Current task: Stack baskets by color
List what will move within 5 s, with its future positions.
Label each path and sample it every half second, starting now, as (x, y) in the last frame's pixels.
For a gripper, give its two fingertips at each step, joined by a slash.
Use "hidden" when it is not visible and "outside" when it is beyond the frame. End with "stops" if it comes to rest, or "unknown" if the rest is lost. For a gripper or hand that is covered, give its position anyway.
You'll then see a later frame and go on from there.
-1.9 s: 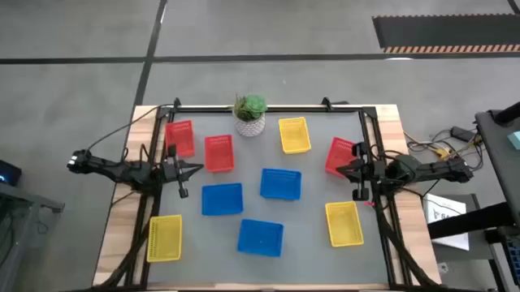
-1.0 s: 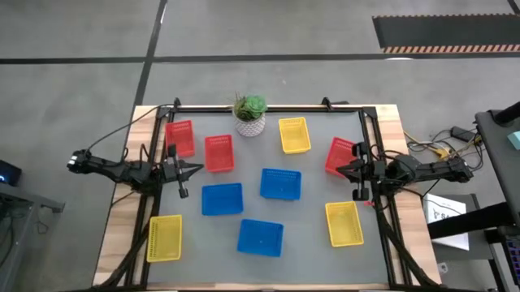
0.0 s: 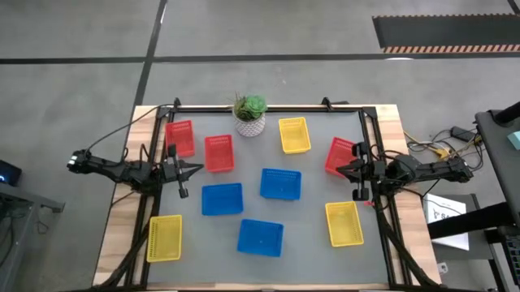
robot's left gripper: (204, 167)/(204, 167) (204, 167)/(204, 167) (204, 165)/(204, 165) (192, 152)/(192, 152) (196, 154)/(196, 154) (209, 157)/(209, 157) (231, 170)/(231, 170) (222, 207)/(222, 207) (213, 216)/(213, 216) (213, 209)/(214, 216) (216, 208)/(217, 215)
robot's right gripper: (336, 170)/(336, 170) (336, 170)/(336, 170) (336, 170)/(336, 170) (336, 170)/(336, 170) (336, 169)/(336, 169) (348, 163)/(348, 163) stops

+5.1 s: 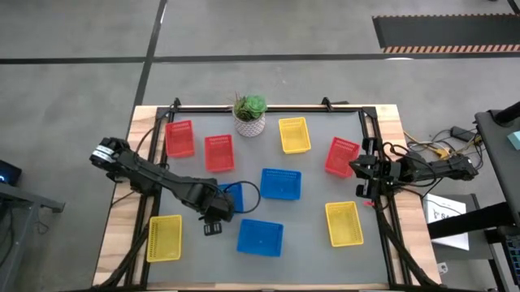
blue plastic basket: (222, 199) (222, 199) (222, 199) (232, 196) (249, 191) (266, 186) (271, 184) (277, 182) stops
robot's left gripper: (217, 207)/(218, 215) (218, 208)/(219, 215) (220, 210)/(220, 216) (221, 213)/(221, 213) (241, 212)/(241, 213) (262, 202)/(262, 202) (272, 194)/(272, 194) (273, 190)/(273, 190) stops

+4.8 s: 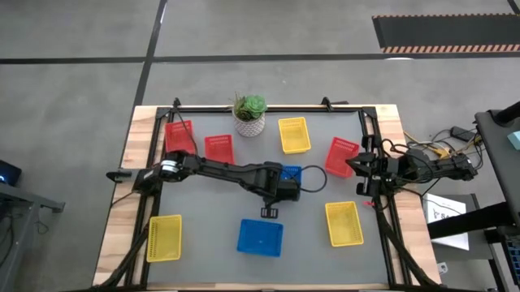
red plastic basket: (219, 153) (219, 153) (219, 153) (219, 153) (219, 153) (219, 153) (219, 153) (220, 153) (221, 153) (223, 153) (206, 145)
robot's left gripper: (275, 192)/(275, 192) (276, 189)/(276, 193) (276, 190)/(276, 194) (272, 188)/(272, 192) (237, 177)/(239, 181) (222, 177)/(223, 180) (222, 167)/(223, 175) (224, 164)/(224, 173) (225, 165)/(226, 172) (227, 169)/(227, 169) (213, 164)/(213, 164)

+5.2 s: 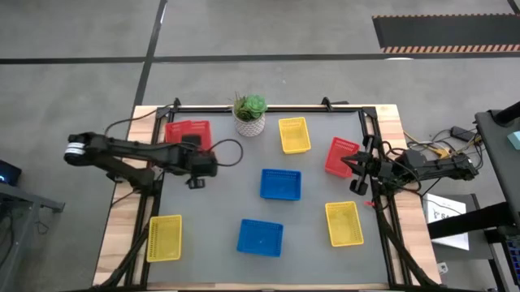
red plastic basket: (195, 140) (186, 136) (177, 132) (178, 129) (187, 137) stops
robot's left gripper: (202, 159)/(202, 159) (189, 152)/(189, 152) (184, 146)/(184, 146) (189, 145)/(189, 145) (193, 150)/(193, 150) (194, 152)/(194, 152) (195, 149)/(196, 153) (228, 159)/(229, 163) (245, 176)/(246, 181) (247, 173)/(247, 179) (251, 168)/(252, 173)
robot's right gripper: (339, 160)/(339, 159) (339, 159)/(339, 159) (339, 159)/(339, 159) (340, 159)/(340, 159) (340, 159)/(340, 159) (340, 159)/(340, 159) (339, 160)/(339, 160) (334, 167)/(334, 167) stops

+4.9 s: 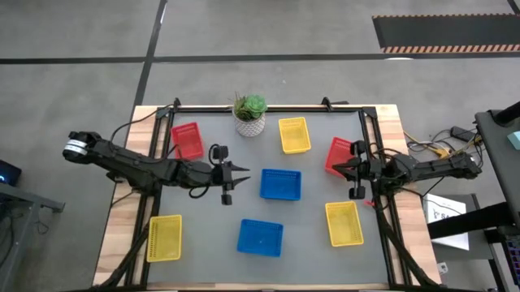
yellow plastic basket: (294, 135) (294, 135) (294, 135) (294, 135) (294, 135) (294, 135) (294, 135) (294, 135) (294, 135) (294, 135) (298, 149)
robot's left gripper: (249, 170)/(250, 175) (255, 166)/(256, 172) (259, 170)/(260, 175) (254, 169)/(255, 175) (232, 164)/(233, 169) (224, 158)/(225, 164) (223, 158)/(225, 164) (219, 152)/(221, 158) (216, 149)/(218, 155) stops
robot's right gripper: (331, 167)/(331, 167) (328, 168)/(328, 168) (330, 166)/(330, 166) (329, 165)/(329, 165) (322, 166)/(322, 166) (301, 169)/(301, 169) (291, 177)/(291, 177) (299, 162)/(299, 162) (294, 152)/(295, 146) (290, 151)/(290, 143) (292, 145)/(292, 145)

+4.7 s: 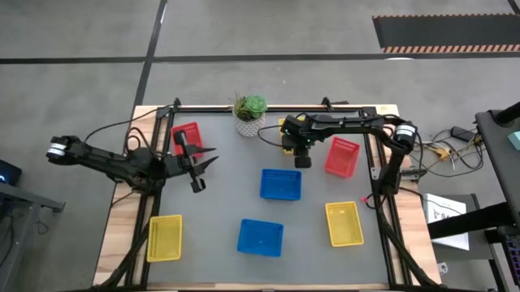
yellow plastic basket: (294, 135) (301, 157) (309, 179) (323, 201) (343, 220) stops
robot's left gripper: (215, 149)/(218, 155) (217, 149)/(219, 155) (217, 149)/(219, 155) (217, 149)/(219, 155) (216, 148)/(218, 154) (216, 148)/(218, 154) (216, 148)/(218, 154) (219, 150)/(221, 156) (229, 157)/(230, 163) (242, 186)/(242, 192) (247, 193)/(247, 199)
robot's right gripper: (290, 149)/(290, 146) (295, 144)/(295, 144) (306, 176)/(306, 176) (330, 227)/(330, 227) (348, 248)/(348, 248) (348, 247)/(348, 247) (348, 247)/(347, 243) (345, 244)/(344, 239) (309, 231)/(309, 231) (298, 188)/(298, 188) (293, 188)/(293, 188)

